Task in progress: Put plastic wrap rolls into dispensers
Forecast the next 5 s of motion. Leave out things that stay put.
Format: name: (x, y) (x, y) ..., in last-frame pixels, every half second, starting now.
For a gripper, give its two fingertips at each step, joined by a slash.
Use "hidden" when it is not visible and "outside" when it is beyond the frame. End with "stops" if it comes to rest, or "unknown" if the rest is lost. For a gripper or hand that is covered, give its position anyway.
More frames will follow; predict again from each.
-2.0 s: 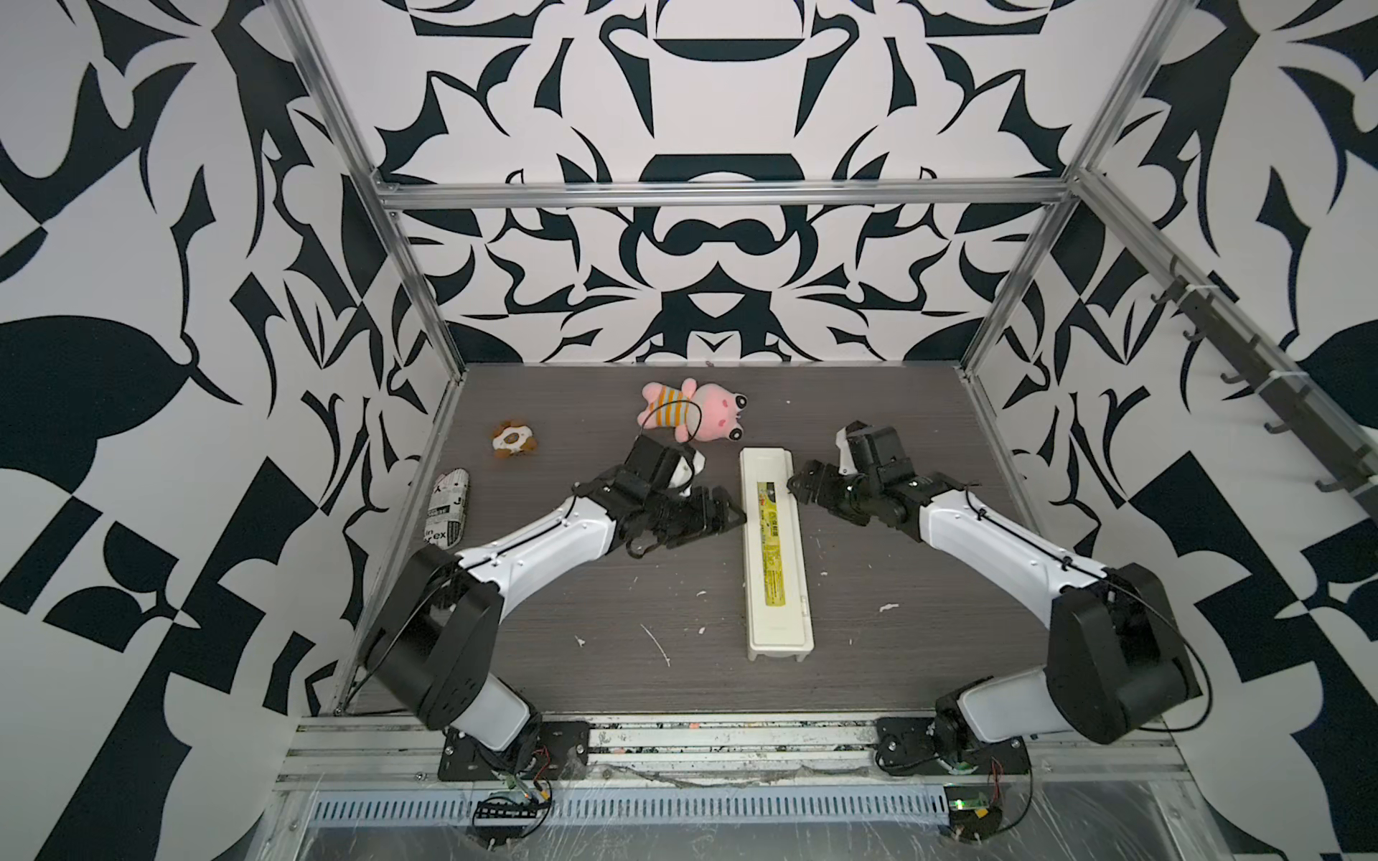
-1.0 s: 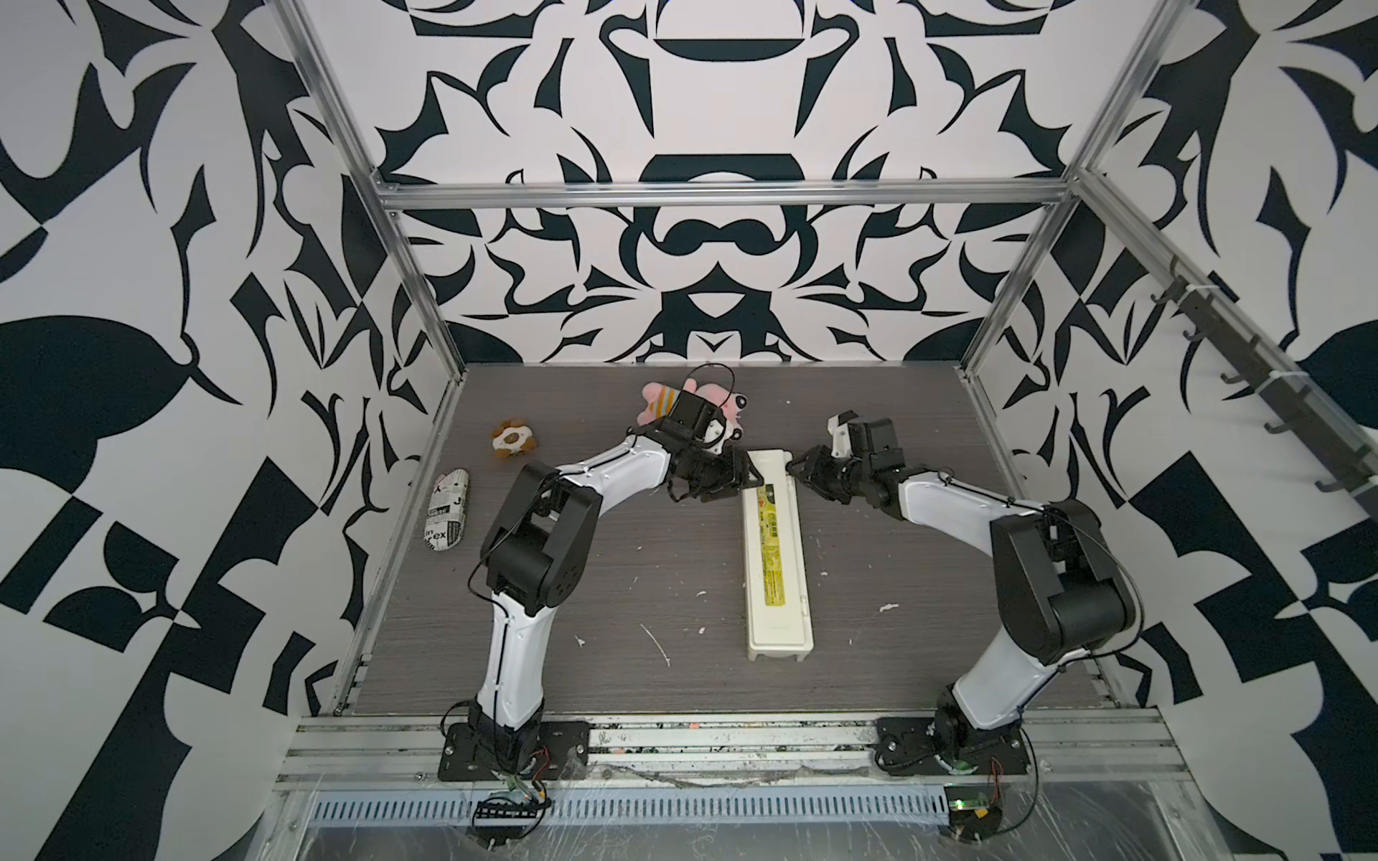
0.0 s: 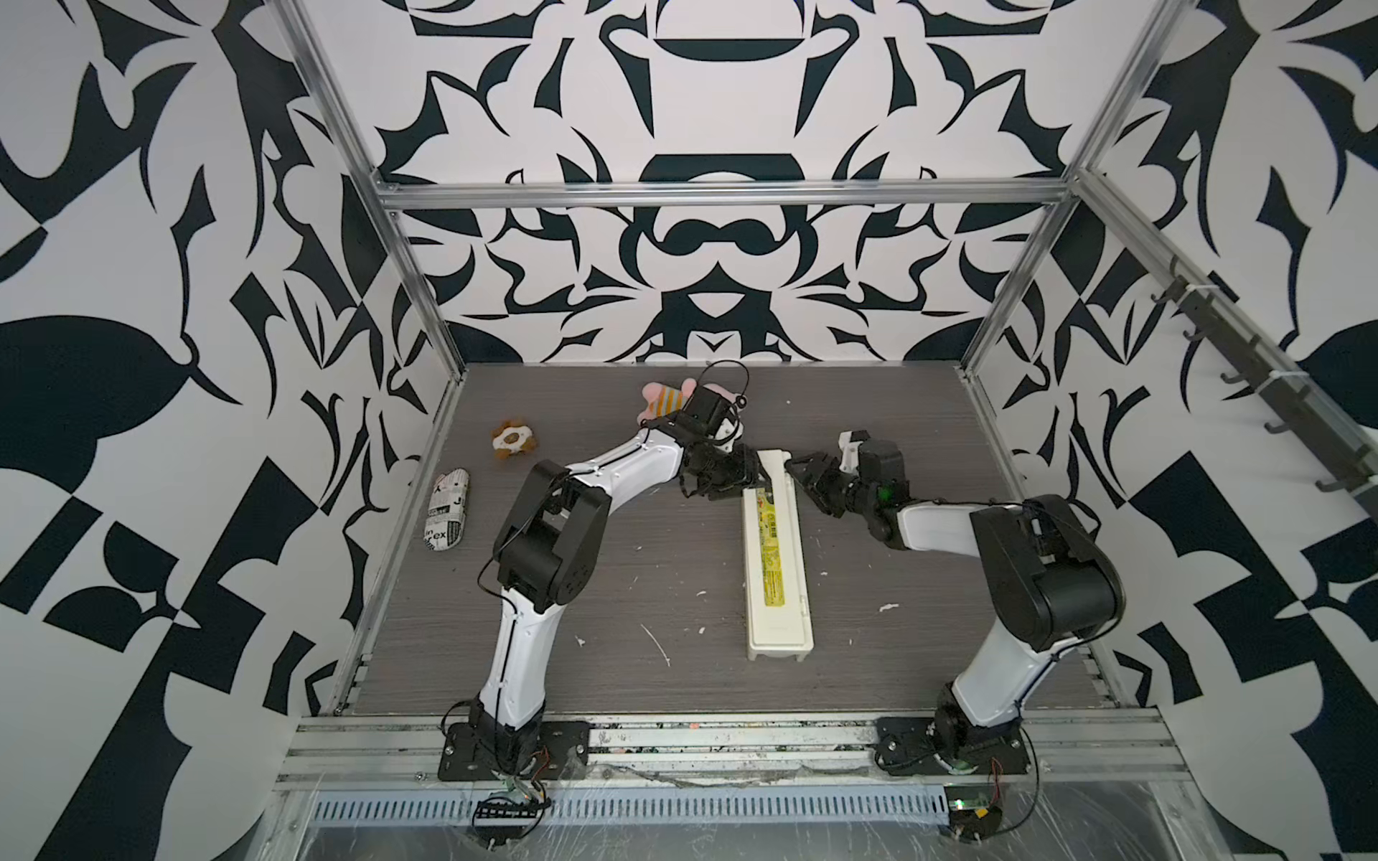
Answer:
robot's left gripper: (750, 495)/(776, 489) (746, 495)/(773, 488) (745, 498)/(771, 492) (741, 500)/(776, 491) (674, 496)/(705, 479) (669, 526)/(698, 509) (710, 545)/(740, 531) (724, 536)/(752, 524) (725, 535)/(753, 524) (726, 546)/(755, 535) (737, 536)/(766, 523)
robot's right gripper: (784, 469)/(796, 485) (780, 468)/(780, 477) (779, 473)/(785, 484) (775, 497)/(789, 507) (740, 507)/(782, 508) (746, 529)/(789, 525) (755, 515)/(797, 514) (753, 524)/(797, 521) (754, 528)/(795, 525) (757, 524)/(796, 525) (763, 520)/(800, 525)

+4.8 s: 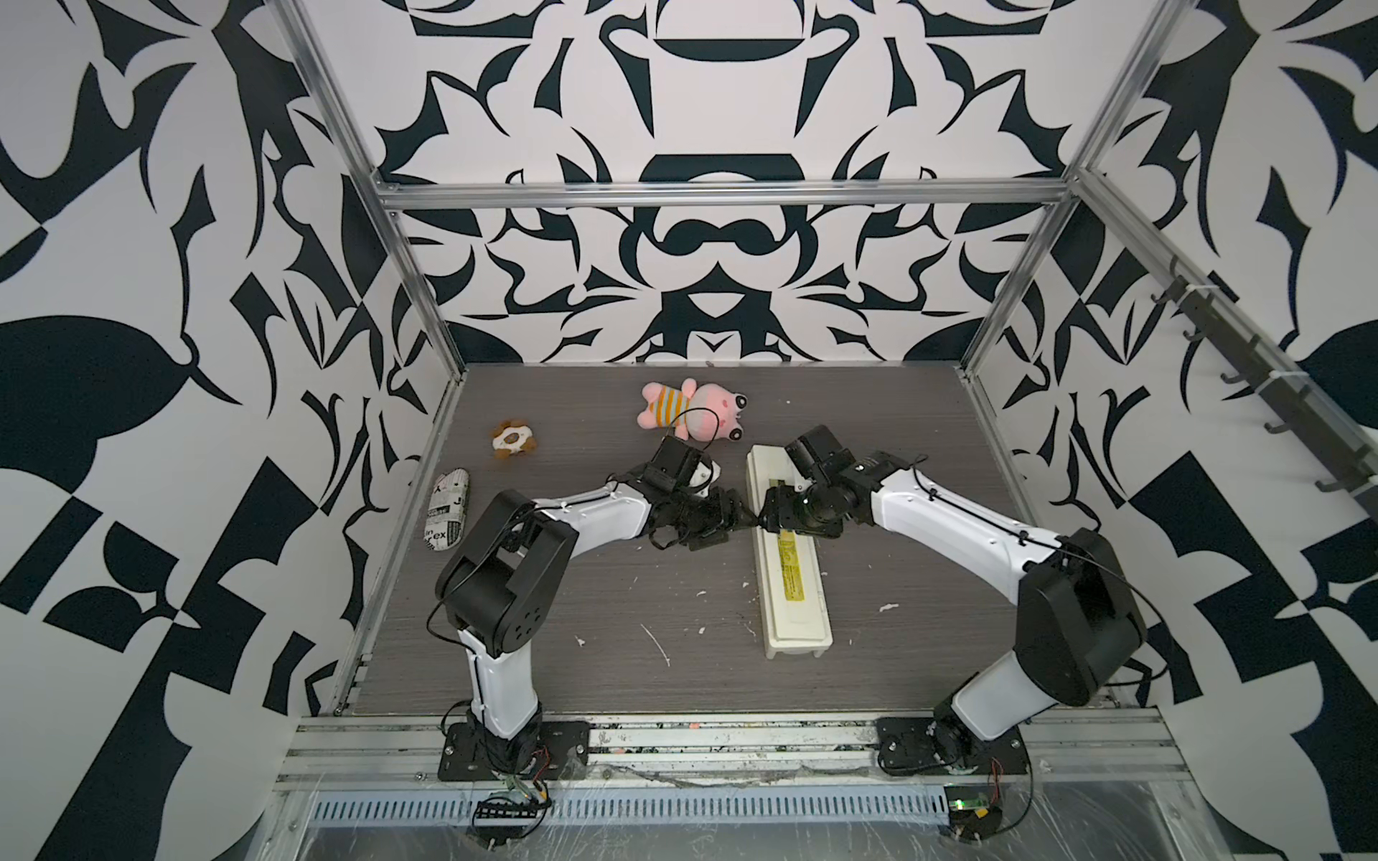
cream plastic wrap dispenser with yellow label: (788, 551) (791, 551) (844, 555) (879, 570) (883, 573) (881, 574) (853, 568) (814, 557) (812, 544) (810, 532) (810, 532)
robot's left gripper: (733, 538)/(763, 525) (744, 544)/(773, 532) (742, 548)/(771, 537) (748, 545)/(778, 535) (757, 544)/(787, 535) (747, 542)/(778, 532) (746, 542)/(777, 532) (712, 535)/(743, 522) (686, 528)/(716, 513) stops
robot's right gripper: (762, 522)/(800, 525) (764, 519)/(800, 525) (803, 522)/(843, 527) (816, 523)/(852, 533) (835, 513)/(882, 521) (848, 540)/(906, 539) (846, 560)/(895, 564) (786, 533)/(819, 550) (759, 504)/(787, 525) (788, 497)/(824, 509) (803, 488)/(850, 488)

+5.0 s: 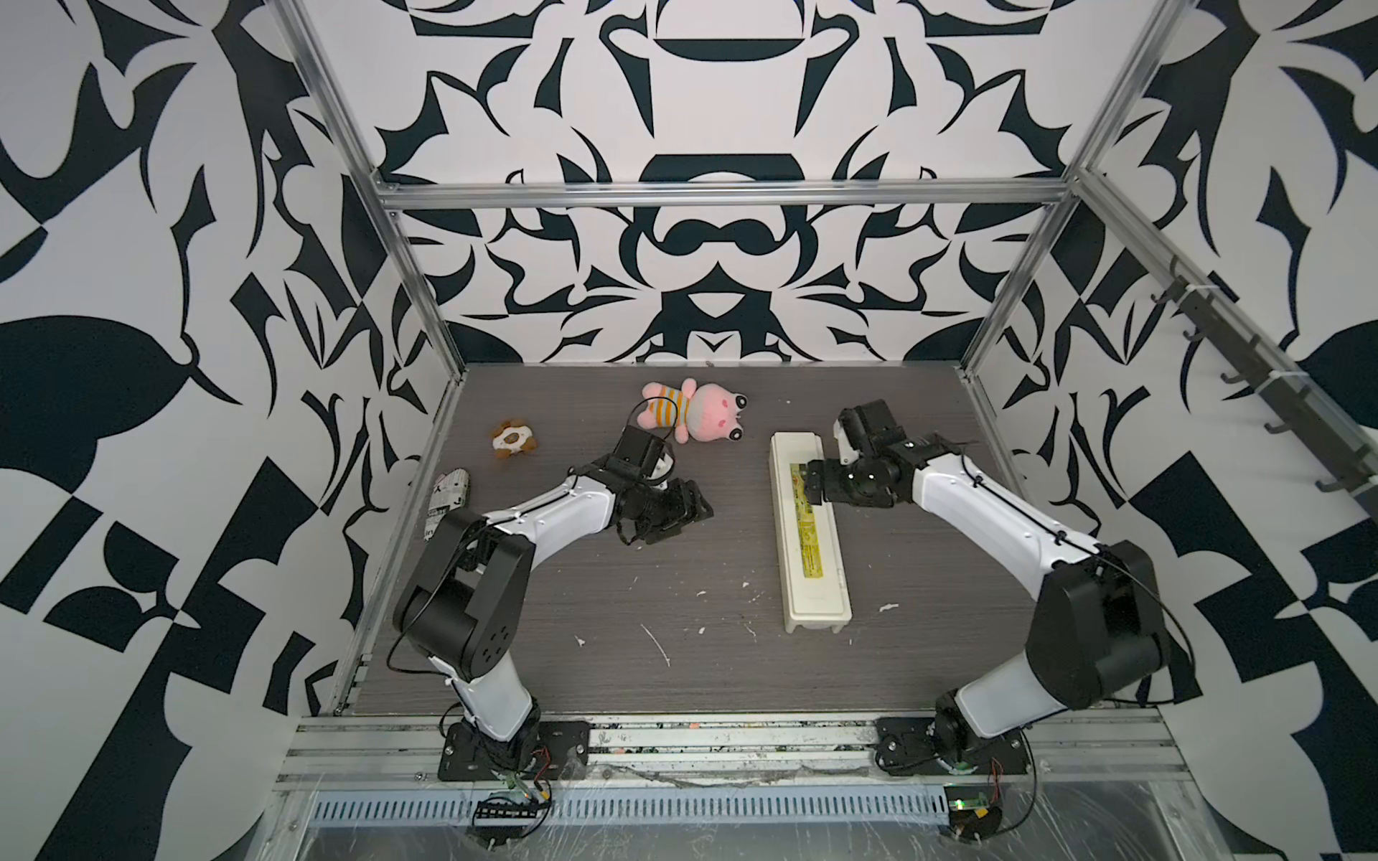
cream plastic wrap dispenser with yellow label: (810, 532) (810, 532) (812, 532) (815, 532) (828, 533) (856, 537) (868, 538) (865, 538) (852, 535) (839, 532) (829, 530)
robot's left gripper: (684, 527)/(715, 513) (724, 526)/(755, 516) (750, 538)/(778, 526) (764, 546)/(793, 532) (779, 548)/(809, 534) (772, 550)/(804, 537) (760, 532)/(792, 518) (559, 482)/(601, 459) (478, 517)/(529, 497) (483, 494)/(536, 477) (478, 497)/(530, 478)
robot's right gripper: (805, 490)/(853, 492) (781, 505)/(826, 487) (786, 500)/(834, 483) (801, 495)/(850, 481) (819, 495)/(870, 484) (877, 504)/(935, 502) (899, 511)/(961, 520) (969, 502)/(1018, 536) (954, 527)/(1001, 556) (898, 497)/(947, 508) (885, 494)/(941, 501)

